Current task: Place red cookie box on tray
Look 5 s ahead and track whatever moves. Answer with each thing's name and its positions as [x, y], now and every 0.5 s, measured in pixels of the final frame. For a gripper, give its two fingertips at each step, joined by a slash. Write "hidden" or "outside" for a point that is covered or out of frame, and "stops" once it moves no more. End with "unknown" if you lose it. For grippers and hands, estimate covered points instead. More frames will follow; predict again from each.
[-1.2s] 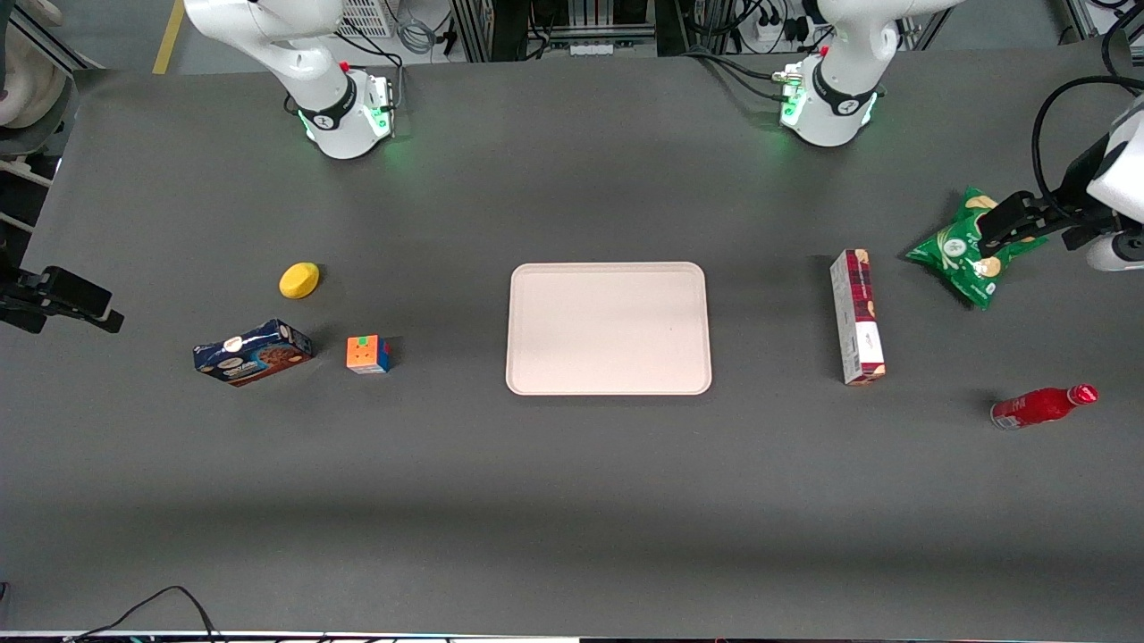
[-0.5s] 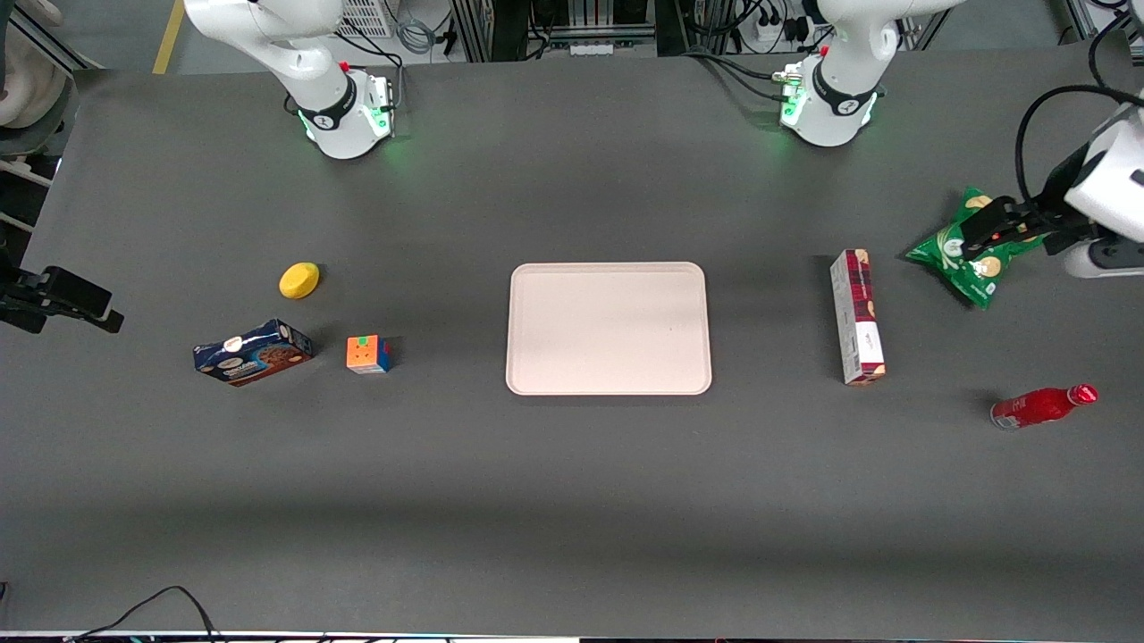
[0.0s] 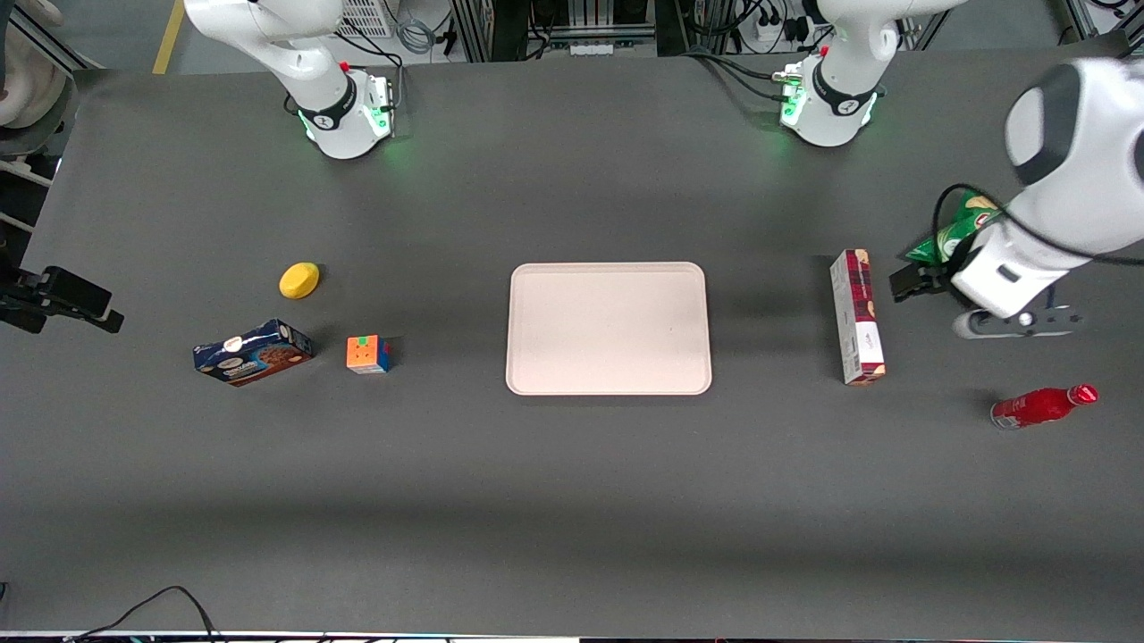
red cookie box: [858, 316] [858, 316] [858, 316] [858, 316] [858, 316] [860, 316] [873, 313] [869, 306] [781, 282] [718, 295] [688, 295]
gripper: [899, 295]/[962, 292] [855, 310]/[908, 308] [837, 309]/[887, 307] [824, 314]/[871, 313] [832, 316]/[865, 315] [851, 318]/[860, 318] [868, 324]/[877, 324] [869, 307]/[879, 307] [767, 281]/[778, 281] [710, 296]/[719, 296] [679, 294]/[687, 294]

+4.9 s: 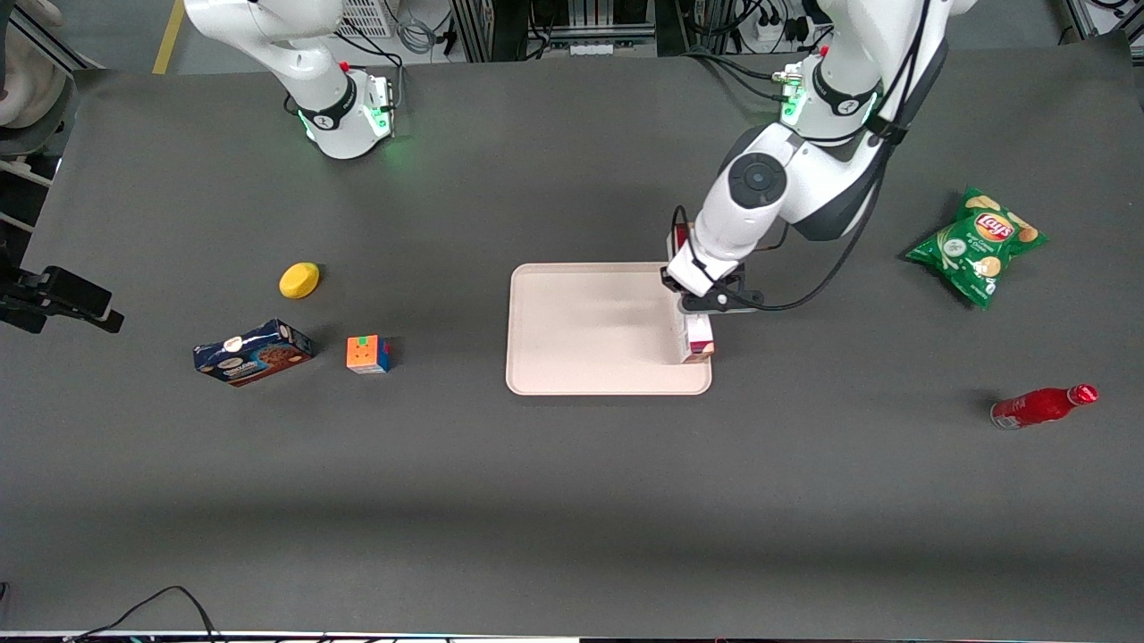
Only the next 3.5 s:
red cookie box: [692, 293] [680, 302] [683, 308] stops
gripper: [682, 294]/[690, 293] [670, 298]/[678, 298] [674, 308]/[682, 308] [678, 313]/[686, 313] [664, 317]/[699, 316] [678, 337]/[729, 333] [784, 344]/[844, 339] [958, 277]/[1032, 270]

